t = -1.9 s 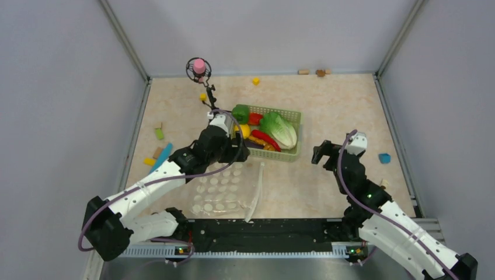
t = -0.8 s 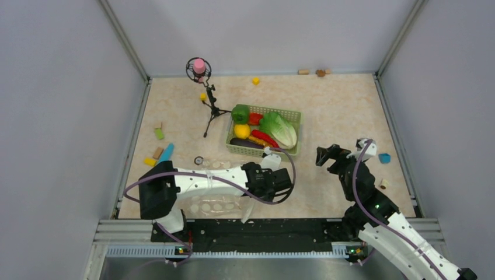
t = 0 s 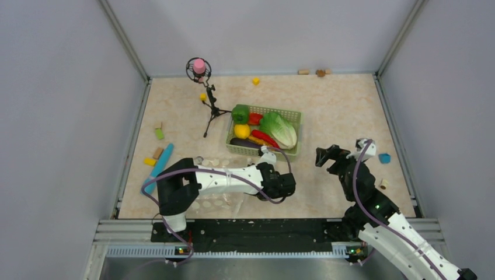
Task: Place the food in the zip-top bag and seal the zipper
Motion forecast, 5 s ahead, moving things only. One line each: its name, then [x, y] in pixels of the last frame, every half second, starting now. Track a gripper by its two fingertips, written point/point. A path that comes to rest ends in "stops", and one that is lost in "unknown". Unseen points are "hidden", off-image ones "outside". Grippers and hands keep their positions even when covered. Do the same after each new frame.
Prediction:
clear zip-top bag with white dots: [221, 188] [217, 175] [213, 169] [213, 165] [222, 161] [223, 158] [228, 166] [230, 169] stops
left gripper: [265, 183]/[261, 193] [236, 167]/[241, 170] [215, 161]/[222, 162] [203, 158]/[210, 158] [194, 167]/[200, 170] [209, 155]/[226, 157] [200, 154]/[219, 153] [204, 157]/[213, 160] [209, 155]/[214, 159] [212, 154]/[215, 158] [215, 155]/[218, 159]
right gripper: [317, 166]/[329, 170] [283, 166]/[296, 180] [249, 167]/[262, 179] [241, 159]/[250, 173] [257, 152]/[259, 158] [238, 149]/[243, 154] [233, 145]/[237, 149] [237, 146]/[241, 150] [245, 135]/[253, 147] [252, 118]/[261, 135] [255, 108]/[265, 126]

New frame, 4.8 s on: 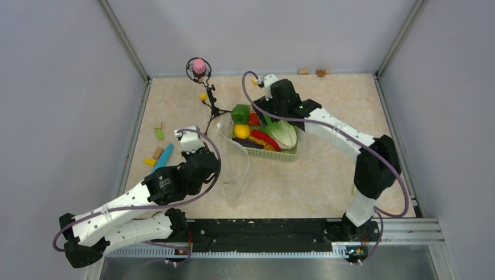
clear zip-top bag with white dots: [231, 166] [234, 168] [237, 170] [234, 170] [231, 169] [229, 169] [229, 169] [229, 169] [228, 171] [226, 173] [221, 175]
green lettuce head: [278, 130] [278, 130] [278, 131] [278, 130] [264, 116] [241, 117] [232, 130] [230, 141] [230, 146] [227, 150] [219, 153]
red chili pepper: [266, 139] [266, 139] [266, 139] [266, 139] [270, 132] hidden [273, 126] stops
left gripper: [213, 155]/[217, 158] [217, 157]/[220, 160] [221, 158]/[223, 162] [217, 159]/[219, 163] [214, 159]/[216, 164] [212, 159]/[215, 164] [212, 159]/[214, 164] [211, 160]/[213, 165] [210, 161]/[212, 166] [209, 162]/[210, 167] [206, 165]/[207, 169]
right gripper: [254, 107]/[263, 125] [258, 111]/[268, 127] [263, 115]/[273, 128] [269, 116]/[276, 127] [262, 110]/[273, 123] [242, 117]/[260, 135] [232, 131]/[252, 151] [229, 141]/[251, 160] [230, 145]/[250, 164] [228, 151]/[244, 169] [218, 158]/[231, 177]

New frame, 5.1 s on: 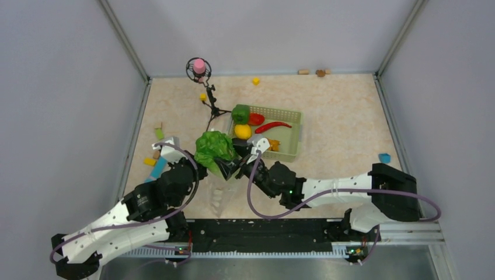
clear zip-top bag with white dots: [220, 176] [217, 176] [217, 177] [214, 179] [210, 182] [209, 179] [207, 176] [209, 173] [218, 169] [226, 168] [234, 171]
green lettuce head: [217, 153] [217, 154] [217, 157] [217, 162] [217, 172] [215, 172] [214, 172] [215, 171] [218, 166] [224, 165] [233, 170]
left gripper: [205, 166]/[207, 170] [203, 166]/[205, 170] [203, 166]/[205, 170] [203, 164]/[204, 169] [203, 163]/[203, 168] [203, 163]/[203, 167] [203, 162]/[203, 167] [204, 161]/[204, 166] [204, 161]/[204, 166] [209, 159]/[209, 164] [220, 159]/[220, 163]
right gripper: [214, 159]/[227, 179] [216, 165]/[228, 183] [220, 167]/[232, 184] [217, 161]/[228, 178] [211, 167]/[224, 186] [222, 168]/[233, 185] [233, 169]/[242, 183] [237, 170]/[245, 180] [235, 165]/[241, 172] [231, 161]/[236, 166] [230, 162]/[234, 167]

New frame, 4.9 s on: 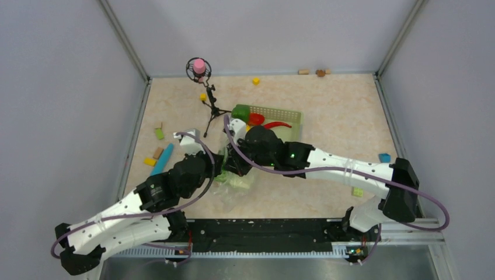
clear zip-top bag with white dots: [234, 171] [237, 172] [236, 169] [229, 170] [209, 176] stops
green lettuce head: [233, 170] [237, 167] [237, 166] [228, 167] [209, 172] stops
green bell pepper: [241, 114] [241, 114] [241, 114] [241, 114] [241, 114] [241, 114] [241, 114] hidden hidden [238, 134] [222, 158]
red-orange mango: [255, 119] [255, 119] [255, 119] [255, 119] [255, 119] hidden hidden hidden [261, 120] [265, 124] [265, 124]
left gripper: [223, 159]/[223, 163] [204, 159]/[203, 164] [213, 159]/[213, 163] [212, 159]/[212, 163] [197, 162]/[197, 167] stops
right gripper: [225, 163]/[230, 168] [261, 156]/[265, 160] [252, 159]/[256, 163] [239, 162]/[242, 165] [239, 155]/[250, 170] [236, 126]/[250, 135] [233, 112]/[248, 118] [233, 114]/[248, 119] [237, 116]/[249, 124] [238, 130]/[240, 144] [224, 150]/[224, 167]

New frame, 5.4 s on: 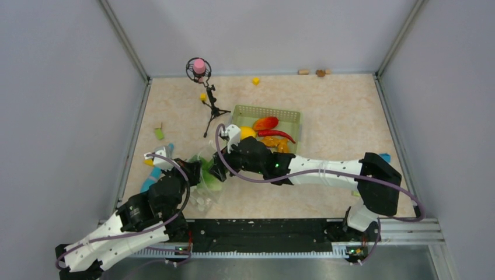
clear zip-top bag with white dots: [206, 179] [206, 178] [207, 178] [208, 179] [223, 176] [237, 173] [243, 173] [245, 178] [242, 188] [243, 186] [243, 183]
green lettuce head: [207, 173] [207, 173] [207, 173] [209, 172] [221, 171] [234, 170] [238, 169] [239, 176] [234, 193] [234, 191] [234, 187]
green bell pepper: [215, 168] [217, 173] [219, 176] [220, 176] [231, 180] [243, 184] [250, 183] [254, 186] stops
left gripper: [200, 164]/[200, 169] [200, 164]/[200, 169] [200, 164]/[200, 169] [198, 164]/[198, 169] [213, 164]/[213, 169] [228, 168]/[227, 172] [231, 171]/[230, 176] [232, 160]/[231, 167] [235, 159]/[235, 172] [230, 158]/[230, 170] [225, 165]/[225, 170]
right gripper: [213, 160]/[217, 177] [217, 163]/[226, 179] [219, 161]/[230, 176] [224, 160]/[231, 172] [233, 159]/[239, 167] [242, 157]/[247, 162] [246, 153]/[251, 159] [244, 158]/[249, 163] [238, 167]/[242, 170] [238, 169]/[242, 171] [238, 171]/[247, 173]

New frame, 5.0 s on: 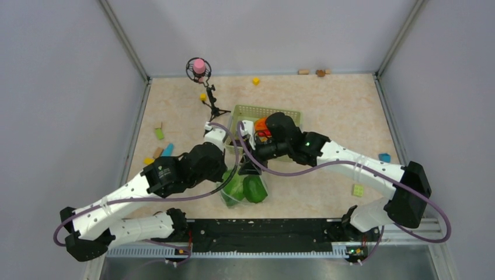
clear zip-top bag with white dots: [243, 183] [223, 179] [221, 179] [216, 180] [212, 181] [211, 181] [212, 182] [212, 183] [209, 186] stops
green lettuce head: [234, 187] [216, 183] [214, 183] [209, 182] [205, 182] [204, 182] [204, 183] [205, 185] [204, 189] stops
green bell pepper: [254, 189] [235, 170] [233, 172] [228, 173] [224, 175] [223, 176] [224, 176] [225, 178] [222, 179] stops
yellow lemon: hidden [246, 134] [246, 134] [248, 134] [250, 135] [254, 135] [234, 146] [219, 164] [212, 166] [212, 174] [213, 185]
left gripper: [225, 165]/[225, 170] [211, 167]/[211, 172] [211, 168]/[211, 172] [203, 169]/[203, 174] [196, 171]/[196, 175] stops
right gripper: [238, 171]/[247, 173] [249, 142]/[261, 156] [253, 121]/[260, 140] [248, 128]/[259, 137] [244, 134]/[258, 134] [246, 136]/[260, 133] [234, 140]/[228, 152] [220, 155]/[210, 172] [214, 158]/[203, 174] [209, 167]/[209, 181] [204, 181]/[220, 192]

